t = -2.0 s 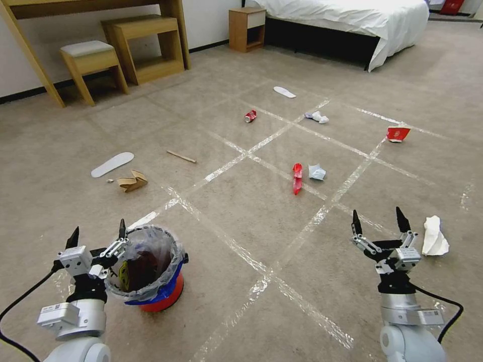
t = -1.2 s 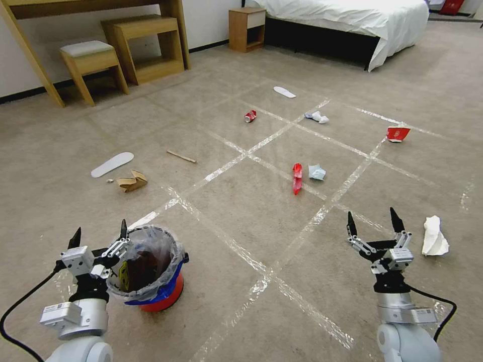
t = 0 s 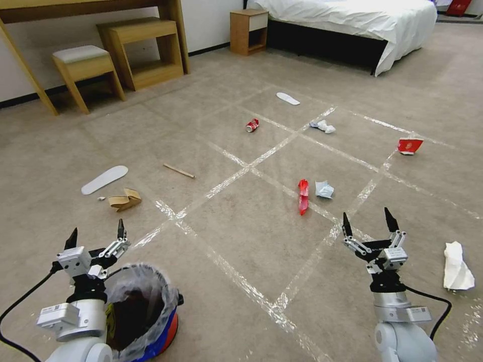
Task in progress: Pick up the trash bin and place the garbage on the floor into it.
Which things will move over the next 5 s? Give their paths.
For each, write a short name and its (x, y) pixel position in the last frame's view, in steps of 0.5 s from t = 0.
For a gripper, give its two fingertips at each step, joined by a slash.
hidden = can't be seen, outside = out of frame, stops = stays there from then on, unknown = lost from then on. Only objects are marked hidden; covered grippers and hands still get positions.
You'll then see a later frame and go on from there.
red trash bin with plastic liner: (134, 315) (131, 316) (129, 318) (129, 318) (129, 318) (127, 317) (125, 314) (128, 310) (133, 306) (138, 304) (141, 306)
robot's left gripper: (78, 231)/(121, 221) (49, 246)/(98, 234) (60, 274)/(107, 263) (54, 300)/(99, 285) (57, 323)/(99, 306) (73, 322)/(110, 307) (75, 324)/(111, 307) (88, 329)/(109, 319) (101, 319)/(103, 318) (103, 318)/(104, 318) (107, 309)/(107, 309)
robot's right gripper: (387, 210)/(346, 215) (394, 211)/(352, 216) (402, 211)/(359, 216) (408, 211)/(365, 215) (411, 212)/(367, 215) (412, 211)/(368, 215) (413, 212)/(369, 215) (413, 211)/(369, 214) (413, 211)/(369, 214) (413, 210)/(370, 213) (417, 209)/(374, 210)

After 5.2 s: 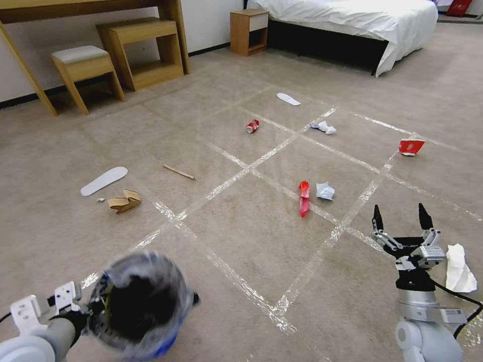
red trash bin with plastic liner: (142, 306) (141, 304) (140, 302) (138, 301) (136, 299) (133, 297) (132, 296) (132, 296) (133, 297) stops
long red plastic wrapper: (304, 198) (304, 198) (304, 198) (304, 198) (304, 198) (305, 205) (311, 224) (318, 246) (322, 260) (326, 271) (334, 296)
crumpled pale blue packet: (325, 192) (325, 192) (325, 192) (325, 192) (325, 192) (327, 197) (334, 215) (342, 236) (348, 250) (352, 261) (362, 284)
robot's right gripper: (422, 206)/(377, 207) (417, 207)/(373, 209) (415, 206)/(369, 209) (409, 207)/(365, 210) (405, 207)/(361, 210) stops

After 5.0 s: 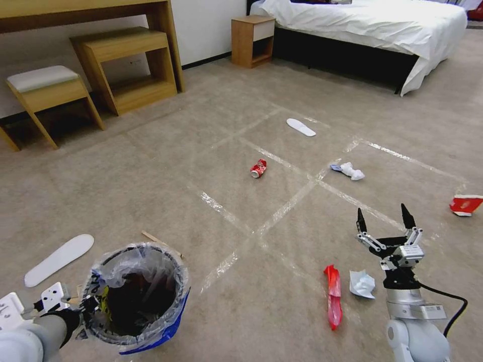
red trash bin with plastic liner: (136, 297) (137, 299) (137, 299) (137, 301) (138, 302) (141, 306) (141, 309) stops
long red plastic wrapper: (334, 296) (337, 310) (337, 310) (337, 310) (337, 310) (337, 310) (337, 310) (338, 311) (340, 311) (340, 311) (331, 306)
crumpled pale blue packet: (362, 284) (366, 296) (366, 296) (366, 296) (366, 296) (366, 296) (367, 301) stops
robot's left gripper: (99, 299)/(99, 299) (100, 299)/(100, 299) (100, 300)/(100, 300) (100, 301)/(100, 301) (102, 302)/(102, 302) (104, 306)/(104, 306) stops
robot's right gripper: (403, 207)/(360, 211) (401, 207)/(358, 211) (387, 208)/(351, 212) (364, 233)/(336, 240) (361, 265)/(335, 274) (359, 298)/(335, 310) (352, 301)/(328, 312) (344, 299)/(320, 309) (343, 302)/(320, 311) (344, 300)/(322, 309) (332, 296)/(323, 300)

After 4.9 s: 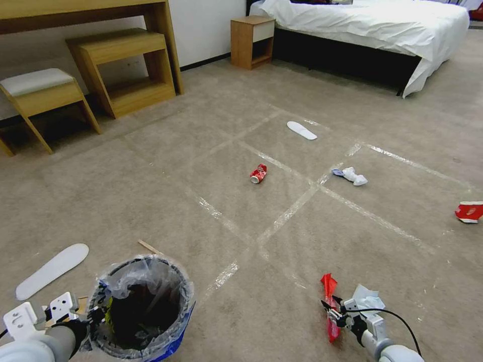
red trash bin with plastic liner: (141, 310) (141, 310) (143, 308) (145, 305) (147, 302) (147, 302) (145, 302) (144, 302) stops
long red plastic wrapper: (331, 307) (331, 301) (338, 275) (341, 220) (310, 184) (240, 211) (190, 216) (145, 236) (119, 256) (116, 264) (126, 263)
robot's left gripper: (104, 310)/(104, 310) (104, 308)/(104, 308) (104, 308)/(104, 308) (106, 304)/(106, 303) (111, 301)/(111, 301) (112, 301)/(112, 301) (108, 301)/(108, 301) stops
robot's right gripper: (334, 297)/(322, 302) (328, 293)/(327, 294) (331, 284)/(330, 284) (350, 208)/(350, 208) (308, 185)/(308, 185) (249, 219)/(249, 219) (192, 212)/(192, 212) (156, 237)/(156, 237) (122, 260)/(122, 261) (122, 263)/(122, 263) (128, 256)/(123, 272)

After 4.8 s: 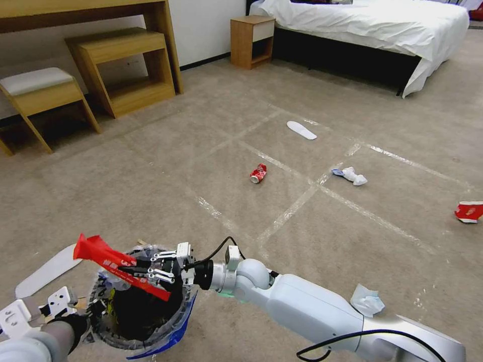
red trash bin with plastic liner: (142, 302) (140, 300) (139, 300) (133, 298) (128, 297) stops
long red plastic wrapper: (121, 266) (133, 257) (140, 254) (132, 264) (123, 279) (120, 283) (126, 285) (128, 285) (136, 275) (144, 258) (131, 266)
robot's left gripper: (106, 302)/(106, 302) (105, 300)/(105, 299) (103, 299)/(103, 299) (99, 299)/(99, 299) (91, 300)/(92, 300) stops
robot's right gripper: (127, 259)/(123, 268) (132, 249)/(122, 277) (135, 243)/(121, 281) (129, 260)/(115, 301) (121, 269)/(106, 312) (119, 269)/(102, 311) (129, 277)/(113, 318) (134, 272)/(120, 312) (141, 265)/(129, 304) (143, 224)/(132, 266) (122, 265)/(110, 310)

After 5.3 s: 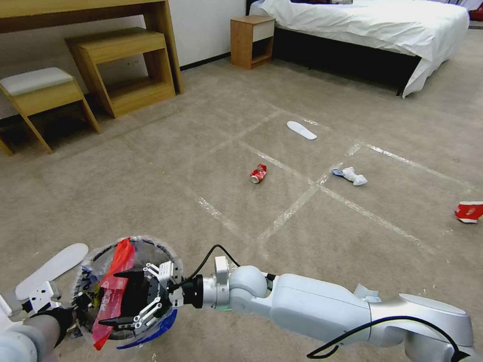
red trash bin with plastic liner: (127, 292) (128, 290) (129, 290) (128, 290) (128, 290) (128, 291) (128, 289) (129, 287) (133, 283) (136, 281) (138, 281)
long red plastic wrapper: (113, 293) (130, 284) (143, 288) (145, 292) (145, 294) (147, 295) (148, 294) (149, 291) (153, 287) (155, 286) (157, 285)
robot's left gripper: (92, 296)/(92, 296) (91, 293)/(91, 293) (93, 294)/(93, 294) (93, 293)/(93, 293) (92, 294)/(92, 293) (92, 295)/(92, 295) (92, 295)/(92, 295) (93, 291)/(93, 291) (98, 285)/(98, 285) (98, 283)/(98, 282) (103, 283)/(103, 283)
robot's right gripper: (118, 275)/(104, 321) (121, 287)/(108, 332) (132, 282)/(119, 322) (135, 270)/(123, 309) (132, 271)/(122, 315) (130, 259)/(121, 306) (155, 161)/(142, 202) (263, 116)/(238, 132) (345, 164)/(317, 174) (370, 210)/(343, 217) (378, 231)/(351, 237)

